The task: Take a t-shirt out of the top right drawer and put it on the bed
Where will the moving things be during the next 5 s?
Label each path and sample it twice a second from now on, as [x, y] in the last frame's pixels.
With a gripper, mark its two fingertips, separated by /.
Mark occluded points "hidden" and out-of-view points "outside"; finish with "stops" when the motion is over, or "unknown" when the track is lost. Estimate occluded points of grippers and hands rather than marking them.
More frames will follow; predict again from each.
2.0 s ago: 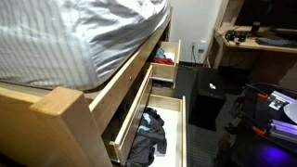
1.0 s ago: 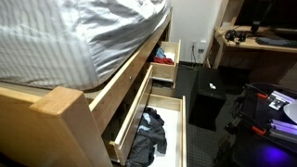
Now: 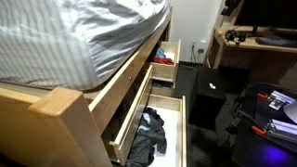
gripper: [227, 15]/[223, 15] [220, 20]/[219, 19] [210, 27]/[213, 25] [209, 27]/[211, 27] [194, 36]/[194, 37] [178, 39]/[178, 42] [177, 38]/[176, 43] [176, 41]/[175, 47] [174, 46]/[173, 52] [173, 48]/[172, 54] [169, 51]/[168, 57]

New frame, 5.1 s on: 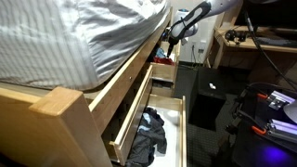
red t-shirt: [163, 61] [163, 61] [163, 61] [163, 61] [163, 61] [163, 61] [163, 57] [163, 52] [165, 41] [167, 27] [166, 17]
gripper: [169, 51]/[168, 57] [169, 52]/[167, 58] [167, 53]/[164, 59] [168, 55]/[165, 61] [168, 57]/[166, 62] [168, 59]/[167, 61] [168, 58]/[168, 58] [166, 33]/[166, 33] [169, 11]/[169, 11] outside outside

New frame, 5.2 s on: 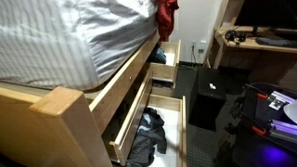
red t-shirt: [166, 13] [160, 10] [154, 8] [148, 6] stops

